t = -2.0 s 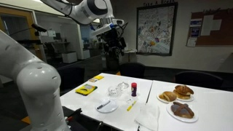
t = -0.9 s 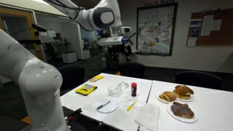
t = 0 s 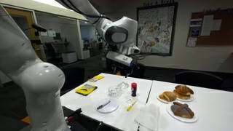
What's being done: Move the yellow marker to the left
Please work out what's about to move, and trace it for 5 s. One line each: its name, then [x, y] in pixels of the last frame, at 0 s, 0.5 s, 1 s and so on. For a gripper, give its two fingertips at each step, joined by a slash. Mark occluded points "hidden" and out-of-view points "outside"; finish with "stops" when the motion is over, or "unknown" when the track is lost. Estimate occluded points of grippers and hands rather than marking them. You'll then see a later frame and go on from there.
gripper: [126, 77]/[115, 72] [135, 80]/[123, 76] [135, 81]/[123, 77] [135, 81]/[123, 77] [138, 81]/[126, 78] [137, 82]/[126, 79] [135, 87]/[125, 85] [133, 90]/[123, 87] [134, 90]/[124, 87] [136, 91]/[127, 90] [136, 91]/[127, 89]

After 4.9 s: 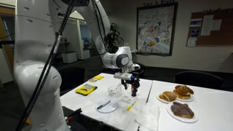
yellow marker: [131, 106] [131, 106] [131, 106] [131, 106] [131, 106] [131, 106] [132, 106] [132, 106] [125, 98] [117, 89] [111, 86]
gripper: [136, 91]/[127, 89] [136, 91]/[126, 89] [134, 92]/[124, 90] [134, 97]/[124, 95] [136, 101]/[126, 98] [135, 106]/[126, 102] [135, 107]/[131, 105] [134, 106]/[133, 105] [129, 98]/[127, 97] [119, 87]/[117, 87] [108, 84]/[107, 84]

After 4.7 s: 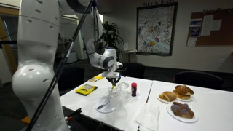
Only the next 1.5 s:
yellow marker: [114, 86] [109, 86] [105, 87] [105, 90]
gripper: [115, 85]/[114, 85] [106, 84]/[105, 84] [106, 86]/[104, 87] [106, 88]/[104, 88]

